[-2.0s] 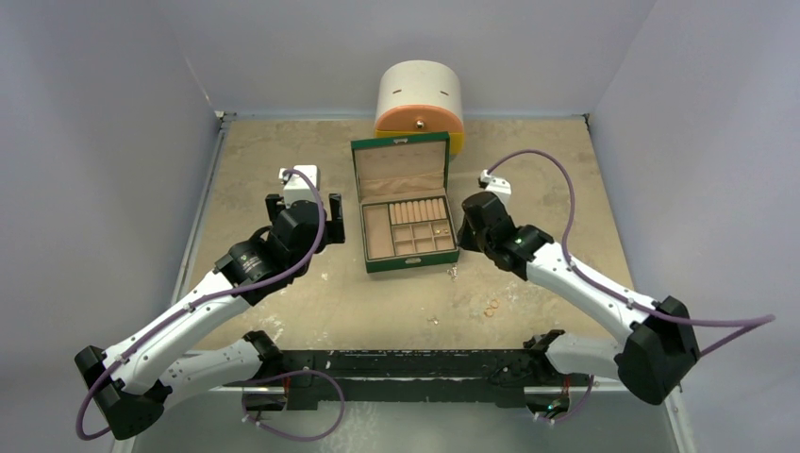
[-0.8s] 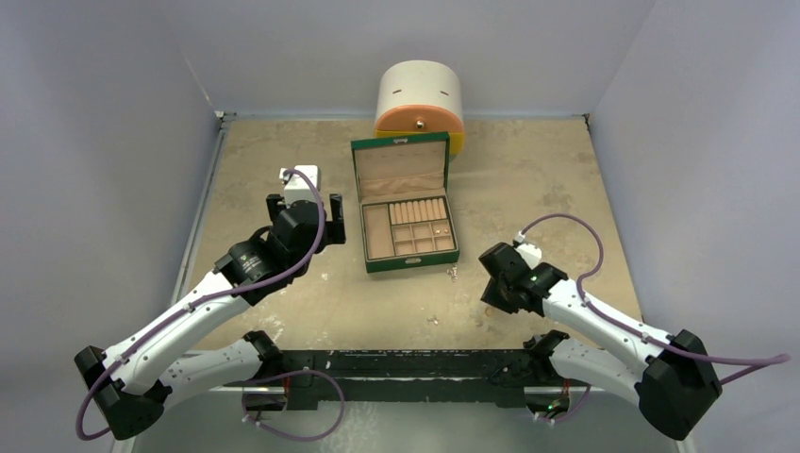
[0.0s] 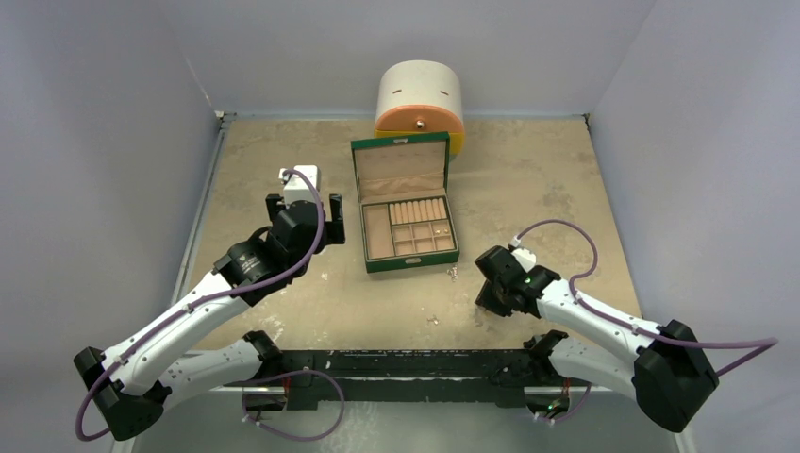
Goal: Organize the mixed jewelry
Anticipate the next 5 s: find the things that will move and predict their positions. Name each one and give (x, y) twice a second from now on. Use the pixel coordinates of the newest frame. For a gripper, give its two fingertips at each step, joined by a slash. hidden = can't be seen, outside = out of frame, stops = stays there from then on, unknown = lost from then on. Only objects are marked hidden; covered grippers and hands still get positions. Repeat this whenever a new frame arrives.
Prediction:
robot's left gripper: (298, 215)/(337, 215) (298, 214)/(337, 215) (298, 214)/(336, 215) (298, 214)/(336, 215) (298, 214)/(336, 215) (298, 214)/(336, 215) (298, 214)/(336, 215) (298, 214)/(336, 215) (300, 215)/(338, 215) (346, 237)/(374, 236) (390, 256)/(402, 254)
robot's right gripper: (479, 302)/(486, 306) (478, 304)/(484, 307) (452, 302)/(458, 303) (424, 311)/(430, 309) (430, 305)/(437, 304) (435, 306)/(440, 305) (435, 308)/(440, 308) (438, 309)/(438, 309) (439, 304)/(439, 304) (430, 284)/(430, 284) (420, 267)/(420, 267)

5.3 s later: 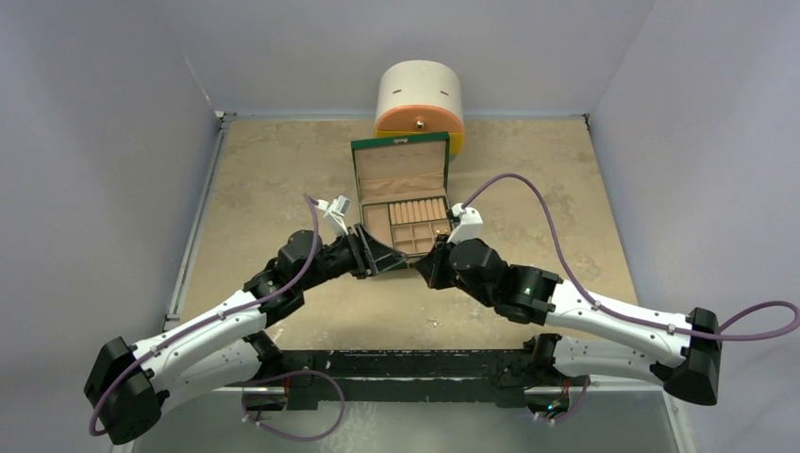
robot's left gripper: (398, 257)/(406, 255) (401, 260)/(406, 259) (402, 260)/(404, 260) (403, 260)/(403, 260) (405, 260)/(406, 260) (406, 267)/(406, 267) (404, 273)/(404, 274) (402, 275)/(402, 276) (402, 277)/(401, 277) (402, 275)/(401, 279) (389, 260)/(396, 268)
robot's right gripper: (416, 263)/(416, 263) (411, 259)/(411, 259) (407, 260)/(407, 260) (407, 260)/(408, 260) (413, 268)/(420, 266) (413, 279)/(420, 274) (406, 278)/(411, 272) (402, 278)/(405, 274) (403, 278)/(404, 276) (405, 278)/(405, 278) (414, 262)/(414, 262)

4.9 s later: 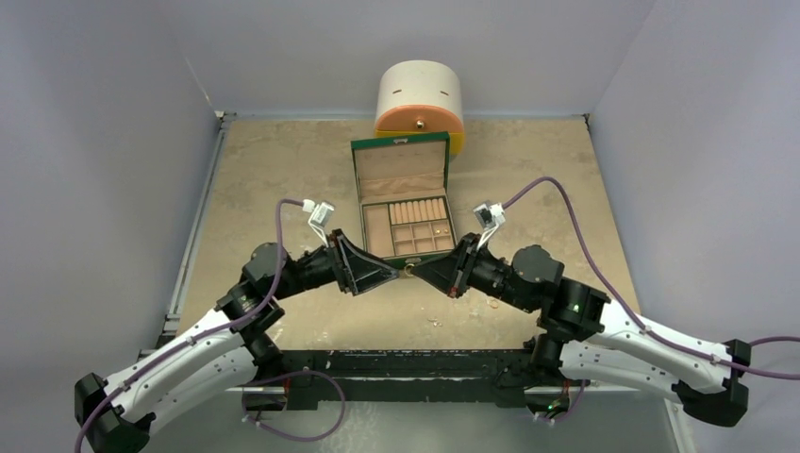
gold ring: (406, 270) hidden hidden hidden hidden hidden hidden hidden hidden (422, 209) (422, 209)
robot's left gripper: (392, 263)/(397, 271) (351, 236)/(371, 243) (308, 230)/(340, 235) stops
robot's right gripper: (413, 267)/(413, 267) (421, 235)/(421, 235) (430, 214)/(430, 214) (423, 206)/(423, 206) (423, 206)/(423, 206) (423, 209)/(423, 209) (422, 210)/(422, 210) (420, 210)/(423, 210) (423, 206)/(433, 206) (449, 234)/(460, 236) (477, 276)/(488, 280)

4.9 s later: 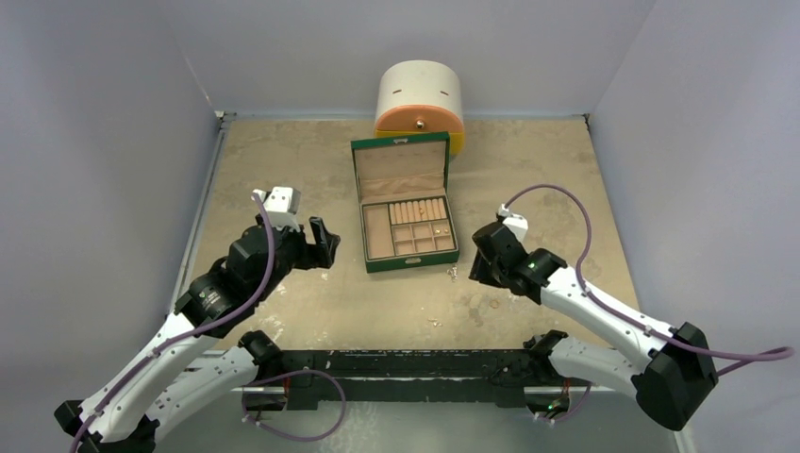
robot's right gripper: (473, 270)/(485, 273) (490, 297)/(498, 302) (493, 304)/(498, 308) (494, 304)/(497, 308) (496, 304)/(499, 308) (496, 301)/(499, 305) (498, 303)/(501, 307) (499, 304)/(501, 307) (495, 300)/(495, 300) (466, 288)/(466, 288) (452, 288)/(452, 288)

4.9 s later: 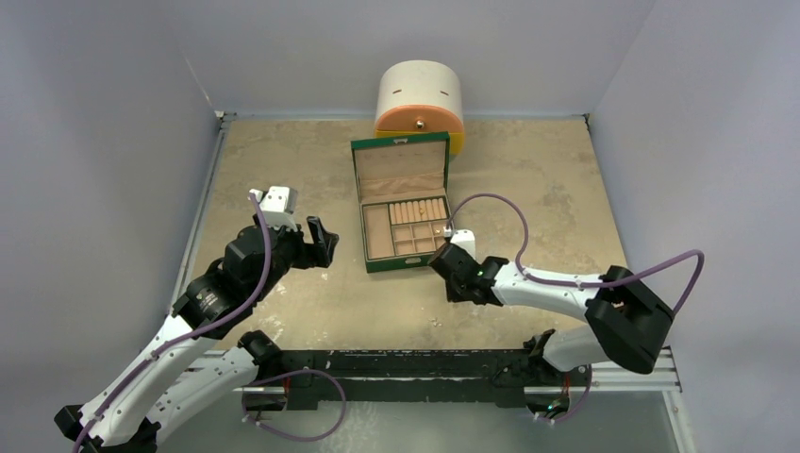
gold ring: hidden (446, 293) hidden hidden hidden hidden hidden hidden (408, 283) (394, 274) (390, 271)
robot's left gripper: (303, 231)/(336, 235) (303, 231)/(336, 235) (303, 231)/(336, 235) (303, 231)/(336, 235) (303, 231)/(336, 235) (303, 231)/(336, 235) (309, 234)/(341, 238) (343, 252)/(368, 252) (369, 268)/(384, 263) (380, 268)/(388, 263) (383, 269)/(386, 266)
robot's right gripper: (455, 290)/(455, 290) (448, 282)/(455, 280) (448, 286)/(451, 285) (447, 289)/(449, 289) (447, 292)/(448, 292) (444, 291)/(444, 291) (441, 292)/(441, 292) (425, 287)/(425, 287) (410, 277)/(410, 277) (397, 270)/(397, 270) (391, 270)/(391, 270)

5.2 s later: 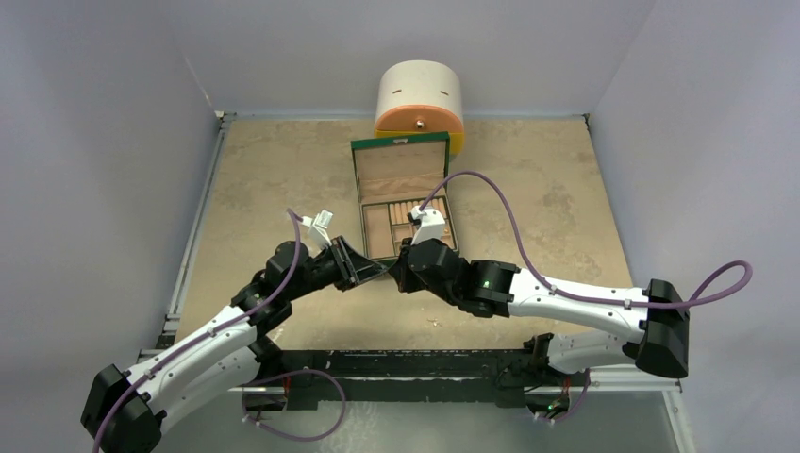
gold ring: (389, 270) (388, 270) (388, 270) (395, 274) (391, 282) (387, 290) (386, 291) (385, 292) (385, 291) (396, 269) hidden
robot's left gripper: (384, 269)/(386, 267) (384, 268)/(385, 268) (386, 266)/(387, 266) (392, 270)/(392, 270) (388, 278)/(388, 279) (386, 284)/(386, 285) (385, 287)/(385, 288) (384, 287)/(385, 288) (384, 284)/(384, 288) (365, 262)/(375, 271) (338, 252)/(354, 258)
robot's right gripper: (390, 269)/(390, 269) (389, 269)/(389, 269) (395, 272)/(402, 270) (412, 275)/(419, 268) (398, 285)/(402, 276) (389, 291)/(391, 282) (385, 291)/(387, 284) (386, 292)/(386, 290) (387, 291)/(387, 291) (400, 268)/(400, 268) (432, 237)/(432, 237)

